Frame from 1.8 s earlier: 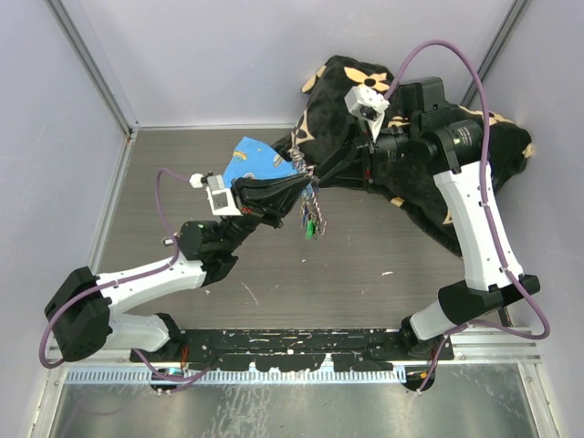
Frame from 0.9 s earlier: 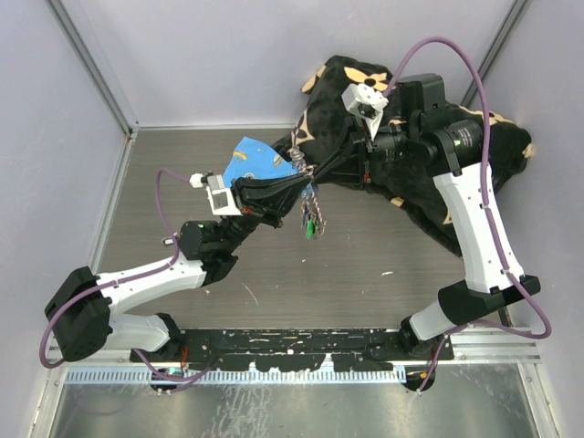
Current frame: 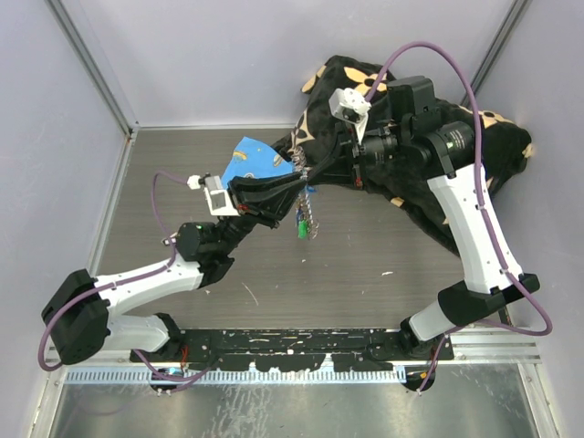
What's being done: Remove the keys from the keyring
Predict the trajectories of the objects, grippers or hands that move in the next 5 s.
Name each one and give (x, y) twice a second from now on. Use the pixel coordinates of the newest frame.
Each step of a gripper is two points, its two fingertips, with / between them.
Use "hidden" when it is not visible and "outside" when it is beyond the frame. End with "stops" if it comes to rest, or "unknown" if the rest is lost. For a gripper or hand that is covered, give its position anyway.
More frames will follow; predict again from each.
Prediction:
large keyring with coloured keys: (304, 193) (307, 200) (307, 233) (306, 233) (309, 237) (309, 241) (307, 242) (304, 234) (300, 233) (302, 231) (305, 230)
robot's left gripper: (301, 174)/(305, 180) (282, 192)/(288, 203) (291, 220)/(299, 241) (303, 226)/(307, 237) (306, 227)/(309, 235) (309, 231)/(310, 233) (306, 231)/(307, 232) (304, 224)/(305, 226) (303, 219)/(303, 220) (302, 217)/(303, 219) (290, 220)/(294, 230)
robot's right gripper: (307, 179)/(307, 178) (308, 190)/(308, 190) (310, 221)/(310, 221) (311, 228)/(311, 228) (310, 229)/(310, 229) (311, 232)/(311, 232) (309, 234)/(309, 232) (309, 227)/(308, 222) (305, 226)/(304, 223) (305, 223)/(305, 223) (312, 221)/(312, 221)

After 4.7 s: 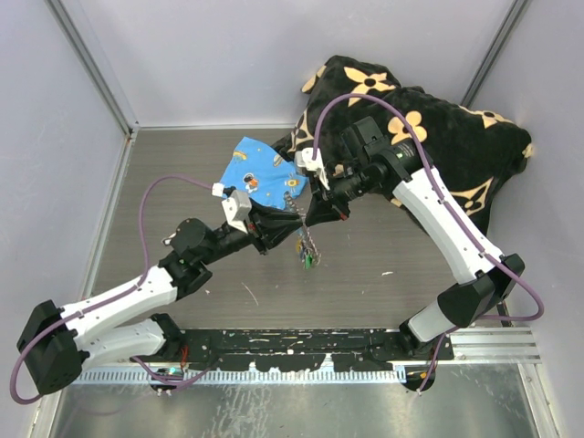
large keyring with coloured keys: (302, 230) (307, 231) (312, 232) (313, 234) (313, 235) (311, 233) (308, 230) stops
robot's left gripper: (299, 216)/(302, 221) (297, 224)/(300, 234) (308, 222)/(311, 232) (313, 222)/(316, 230) (315, 223)/(316, 224) (311, 221)/(311, 222) (310, 212)/(310, 213) (309, 211)/(310, 212) (309, 211)/(310, 212) (309, 210)/(309, 212) (294, 212)/(299, 228)
robot's right gripper: (307, 222)/(307, 222) (315, 222)/(315, 222) (316, 224)/(316, 224) (316, 225)/(316, 225) (317, 225)/(317, 225) (317, 225)/(316, 217) (322, 214)/(319, 201) (317, 219)/(315, 210) (312, 216)/(312, 211) (309, 217)/(309, 217) (311, 223)/(311, 223)

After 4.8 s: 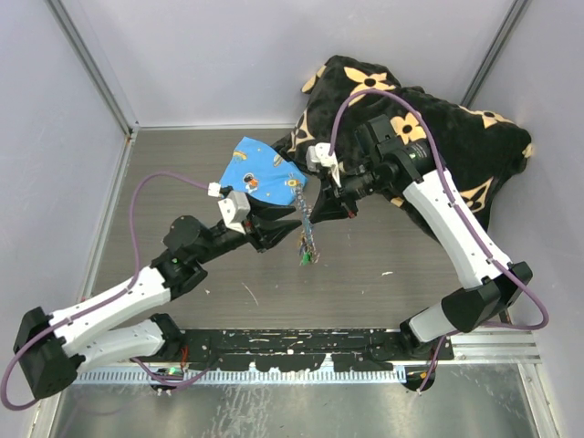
large keyring with coloured keys: (305, 224) (310, 234) (318, 235) (318, 237) (316, 238) (317, 238) (316, 238) (314, 238) stops
robot's left gripper: (296, 209)/(301, 220) (303, 225)/(306, 236) (314, 226)/(317, 233) (312, 221)/(315, 228) (314, 221)/(317, 228) (318, 226)/(319, 228) (315, 227)/(316, 228) stops
robot's right gripper: (310, 220)/(310, 220) (315, 227)/(315, 227) (321, 225)/(321, 225) (321, 225)/(321, 224) (319, 227)/(318, 227) (320, 228)/(320, 227) (321, 224)/(319, 216) (325, 227)/(323, 219) (323, 230)/(321, 222) (319, 230)/(317, 221) (317, 228)/(315, 222)

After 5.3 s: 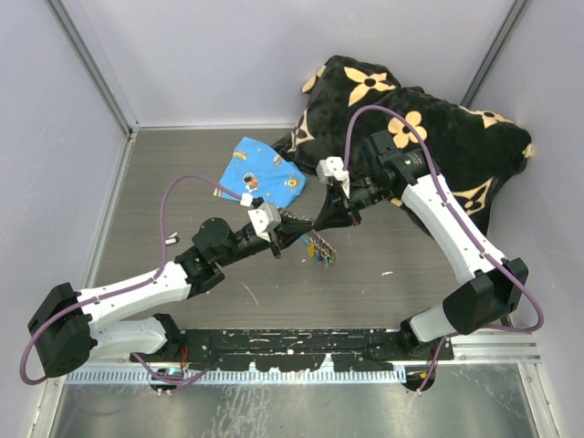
robot's left gripper: (312, 224)/(313, 225) (304, 218)/(311, 230) (277, 193)/(284, 205) (286, 191)/(281, 186) (284, 210)/(286, 221) (310, 232)/(311, 241) (310, 233)/(312, 242) (311, 228)/(313, 238) (313, 230)/(314, 236) (310, 228)/(310, 229) (303, 224)/(304, 225)

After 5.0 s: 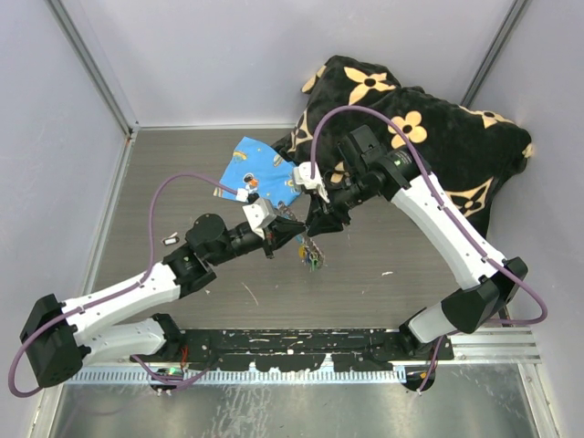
large keyring with coloured keys: (303, 236) (301, 235) (302, 236) (302, 236) (302, 235) (303, 238) (304, 228) (303, 219) (302, 212) (299, 209) (298, 206)
robot's left gripper: (303, 224)/(304, 225) (302, 223)/(302, 224) (301, 222)/(302, 223) (302, 222)/(302, 223) (302, 221)/(302, 223) (302, 222)/(303, 224) (274, 205)/(289, 223) (279, 217)/(286, 223) (304, 233)/(315, 238) (297, 227)/(315, 229) (295, 212)/(310, 212)
robot's right gripper: (308, 234)/(306, 225) (314, 230)/(312, 220) (311, 234)/(308, 224) (308, 230)/(305, 222) (306, 231)/(303, 223) (305, 227)/(305, 227) (309, 220)/(309, 220) (312, 210)/(312, 210) (309, 205)/(309, 205) (306, 201)/(306, 201) (304, 198)/(304, 198)

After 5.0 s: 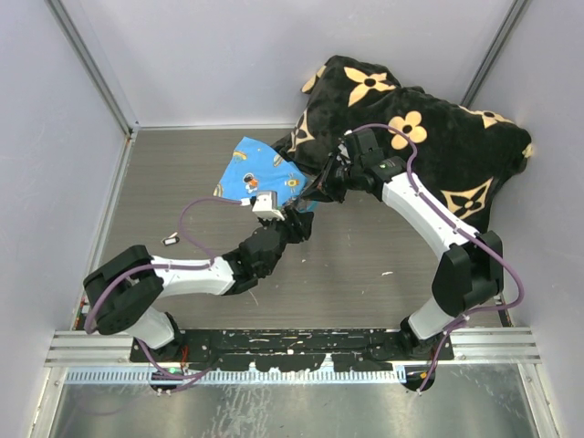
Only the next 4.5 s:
robot's left gripper: (295, 211)/(311, 211) (293, 200)/(306, 199) (291, 197)/(296, 196) (290, 195)/(293, 195) (293, 205)/(304, 206) (298, 196)/(307, 196) (299, 195)/(301, 195) (299, 194)/(300, 194) (291, 196)/(292, 196) (291, 201)/(292, 201)

